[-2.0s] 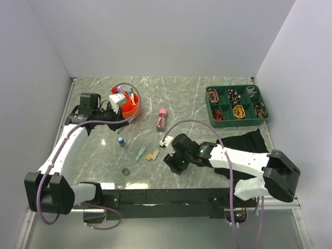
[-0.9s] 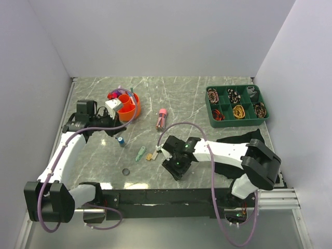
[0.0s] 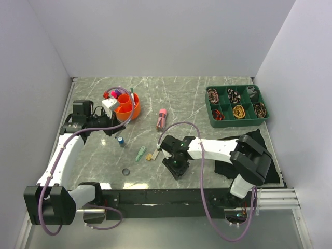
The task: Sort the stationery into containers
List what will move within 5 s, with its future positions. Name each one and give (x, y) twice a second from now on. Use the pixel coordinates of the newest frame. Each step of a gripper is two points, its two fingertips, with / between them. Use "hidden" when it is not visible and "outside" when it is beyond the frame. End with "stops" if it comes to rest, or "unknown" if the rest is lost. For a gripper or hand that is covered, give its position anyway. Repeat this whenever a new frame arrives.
white pen with blue tip: (122, 130) (123, 130) (124, 133) (136, 128) (145, 127) (149, 128) (149, 128) (149, 128) (151, 127) (152, 126) (156, 126)
translucent blue pen cap: hidden hidden hidden hidden hidden (173, 118) (170, 117) (167, 116) (166, 117) stops
robot's left gripper: (125, 126)/(125, 127) (125, 127)/(125, 127) (126, 132)/(126, 132) (133, 129)/(133, 129) (151, 129)/(151, 129) (152, 126)/(152, 126) (152, 127)/(152, 127) (152, 126)/(152, 126) (153, 127)/(153, 127) (155, 125)/(155, 125) (157, 125)/(157, 125)
robot's right gripper: (175, 179)/(179, 175) (176, 178)/(180, 176) (176, 174)/(176, 174) (176, 137)/(176, 137) (180, 122)/(180, 122) (176, 114)/(176, 114) (172, 112)/(172, 111) (171, 114)/(171, 113) (170, 114)/(170, 113) stops

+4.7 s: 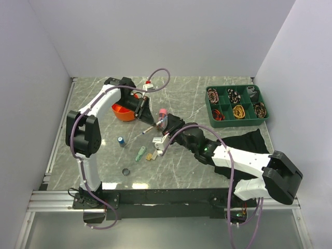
white pen with blue tip: (154, 127) (157, 126) (160, 125) (160, 124) (154, 122) (149, 120) (125, 108) (102, 96) (99, 102) (98, 107) (99, 111)
orange round organizer with markers: (126, 107) (126, 107) (127, 107) (127, 107) (126, 107) (126, 107) (126, 107) (126, 107) (120, 109) (115, 110) (115, 110)
robot's left gripper: (156, 125)/(156, 125) (158, 125)/(158, 125) (164, 123)/(164, 123) (164, 122)/(164, 122) (157, 110)/(157, 110) (151, 120)/(151, 120) (126, 101)/(126, 101) (104, 94)/(104, 94) (99, 100)/(99, 100) (99, 105)/(99, 105) (101, 108)/(101, 108)
robot's right gripper: (168, 116)/(168, 115) (169, 116)/(168, 116) (173, 116)/(172, 115) (174, 115)/(173, 114) (193, 116)/(193, 105) (180, 109)/(185, 100) (171, 96)/(178, 92) (147, 96)/(150, 93) (140, 100)/(143, 98) (132, 105)/(136, 102) (139, 109)/(142, 108)

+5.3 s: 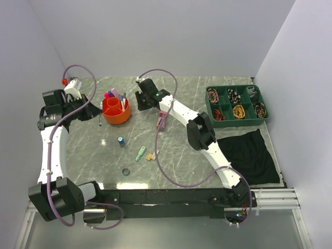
white pen with blue tip: (101, 114) (100, 115) (99, 116) (100, 118) (101, 121) (101, 121) (101, 120) stops
robot's left gripper: (101, 111)/(101, 111) (100, 112)/(100, 112) (99, 112)/(99, 112) (100, 116)/(100, 116) (101, 118)/(101, 118) (102, 118)/(102, 117) (100, 117)/(101, 117) stops
robot's right gripper: (139, 109)/(142, 108) (137, 110)/(145, 108) (135, 105)/(145, 100) (145, 100)/(149, 91) (142, 94)/(146, 84) (140, 100)/(141, 89) (137, 105)/(137, 94) (140, 107)/(140, 97) (145, 109)/(146, 100) (143, 107)/(144, 100) (140, 96)/(142, 87)

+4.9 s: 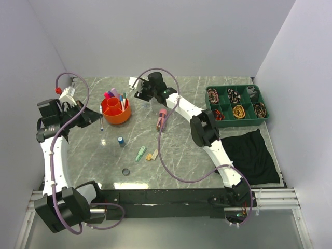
translucent blue pen cap: (146, 105) hidden hidden hidden hidden (148, 105) hidden hidden hidden (147, 116) (147, 116)
robot's right gripper: (140, 96)/(142, 87) (141, 99)/(143, 90) (139, 104)/(139, 94) (142, 108)/(142, 100) (142, 102)/(144, 94) (145, 99)/(147, 90) (143, 103)/(144, 94) (146, 111)/(146, 104) (150, 118)/(149, 111) (148, 109)/(148, 102) (150, 114)/(149, 106)

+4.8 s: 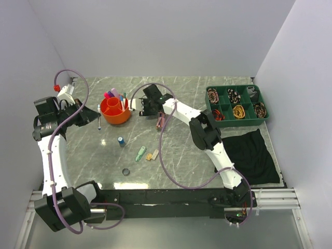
robot's right gripper: (150, 113)/(149, 106) (149, 115)/(149, 108) (144, 122)/(143, 114) (146, 116)/(145, 109) (149, 116)/(149, 108) (148, 117)/(147, 110) (144, 117)/(143, 110) (143, 118)/(140, 110) (144, 123)/(140, 116) (147, 128)/(143, 121) (148, 127)/(142, 120)

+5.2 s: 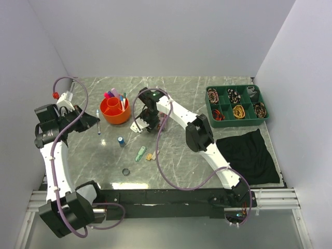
robot's right gripper: (151, 128)/(144, 123) (144, 125)/(138, 117) (138, 118)/(133, 109) (139, 115)/(135, 107) (145, 121)/(140, 113) (147, 118)/(144, 110) (143, 121)/(144, 117) (146, 126)/(148, 122) (146, 126)/(148, 122) (143, 128)/(145, 124) (142, 128)/(145, 123)

